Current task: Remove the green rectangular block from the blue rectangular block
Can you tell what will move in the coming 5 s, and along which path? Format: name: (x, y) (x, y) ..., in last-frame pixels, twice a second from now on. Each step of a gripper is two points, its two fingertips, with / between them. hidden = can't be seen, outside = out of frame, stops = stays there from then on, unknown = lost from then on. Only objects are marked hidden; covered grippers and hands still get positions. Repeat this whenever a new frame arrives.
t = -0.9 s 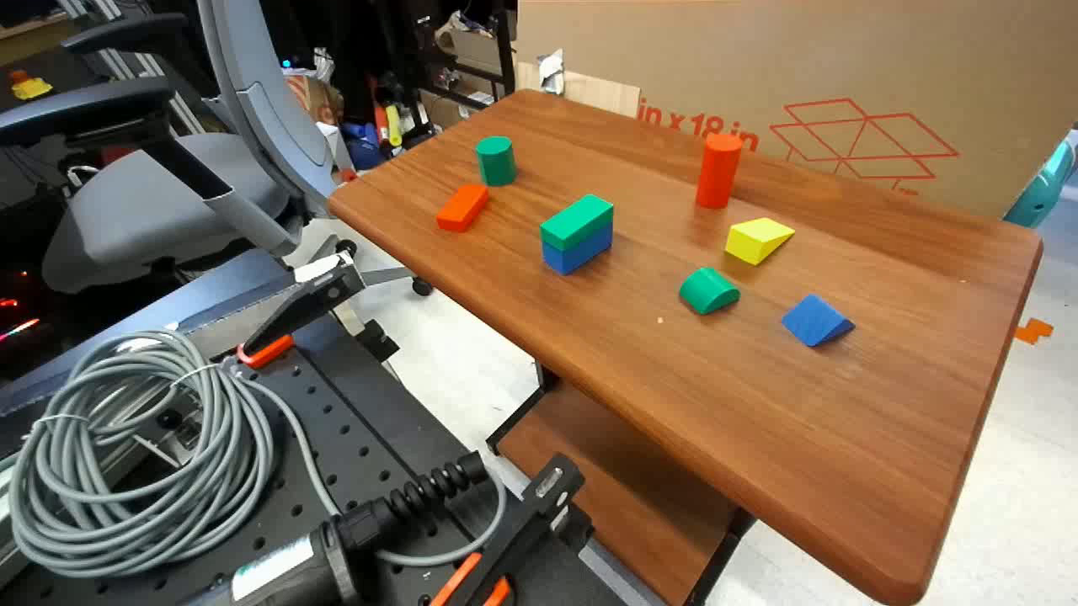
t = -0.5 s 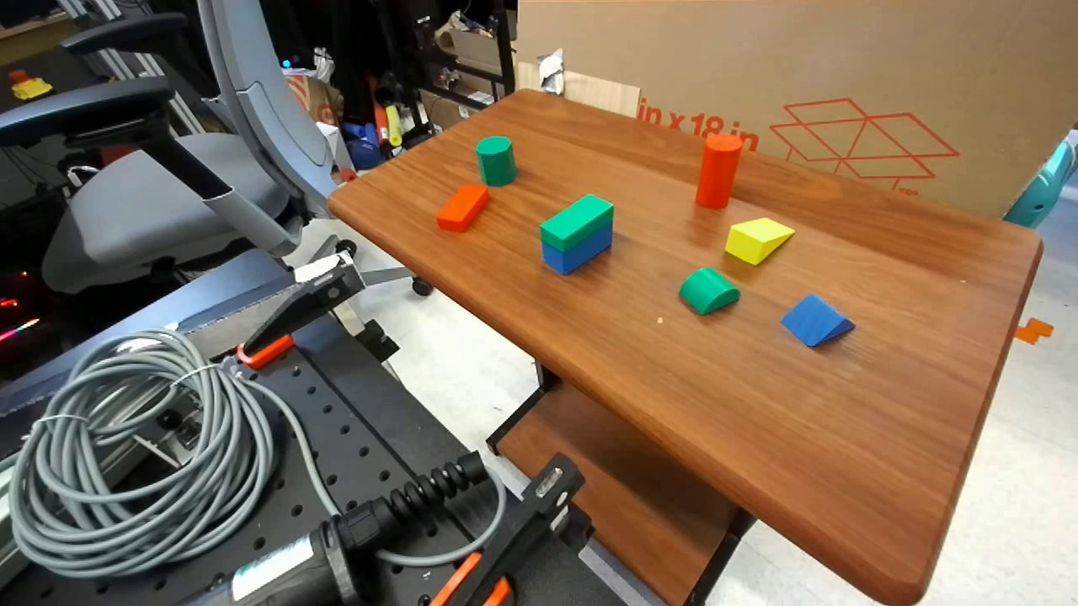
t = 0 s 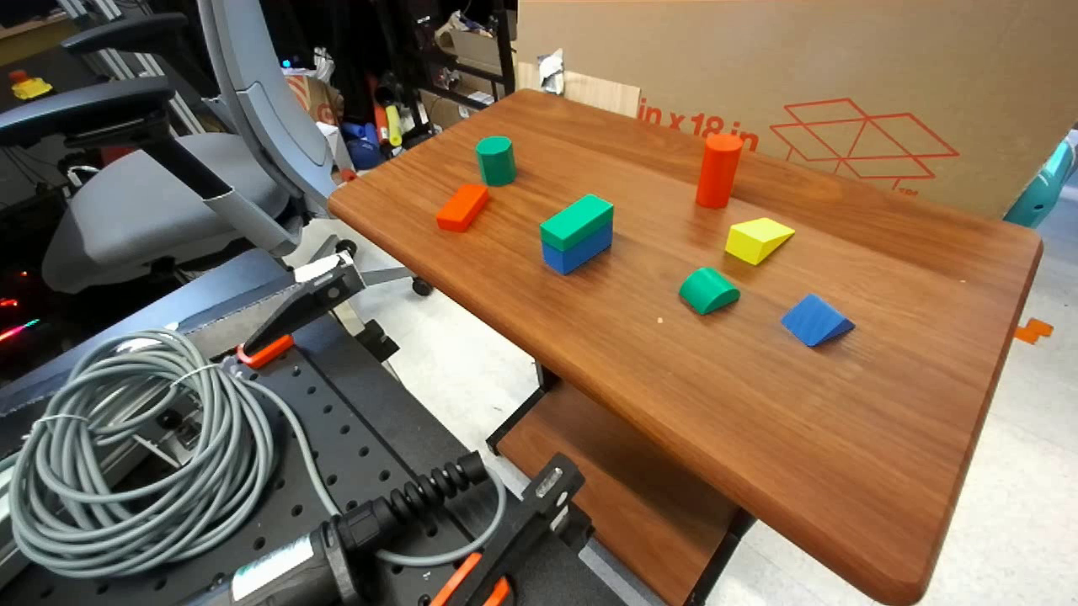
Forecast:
green rectangular block: (576, 221) (576, 221) (576, 221) (576, 221) (576, 221) (576, 221) (576, 221) (576, 221) (572, 221) (560, 215) (551, 209)
gripper: outside outside outside (769, 45)/(584, 64) (651, 205)/(528, 199) (570, 197)/(472, 173) (612, 186)/(519, 157) (609, 222)/(523, 184) (598, 236)/(541, 209) (579, 233)/(550, 220) (552, 209)/(524, 199)

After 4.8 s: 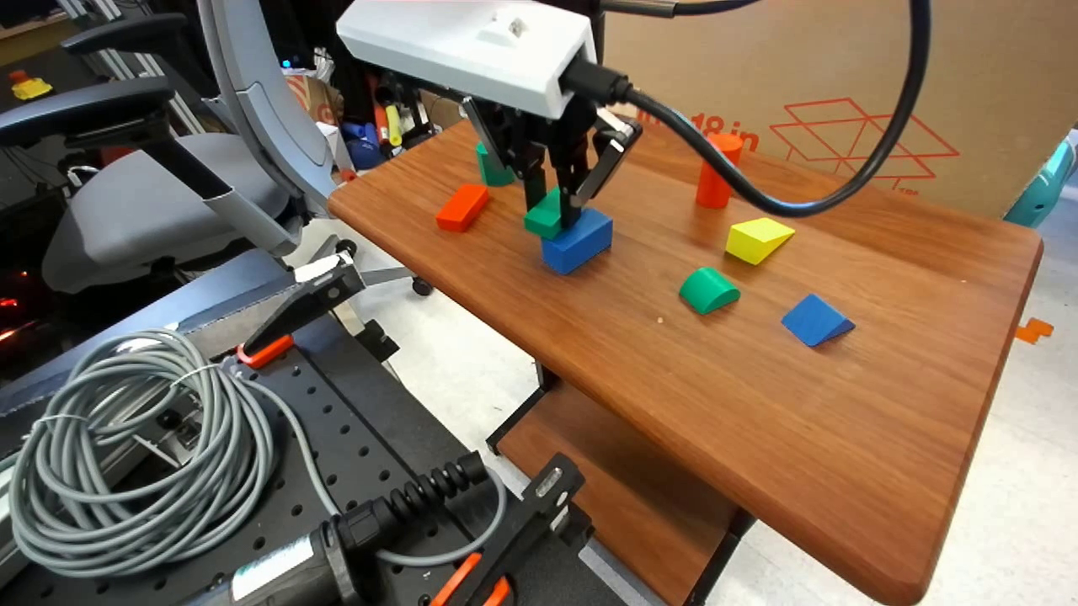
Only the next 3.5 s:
gripper: (567, 223)/(539, 211) (539, 203)/(511, 195) (556, 225)/(529, 218) (573, 222)/(508, 214) (588, 149)/(494, 149) (579, 130)/(459, 110) (640, 58)/(482, 17) (671, 55)/(499, 35)

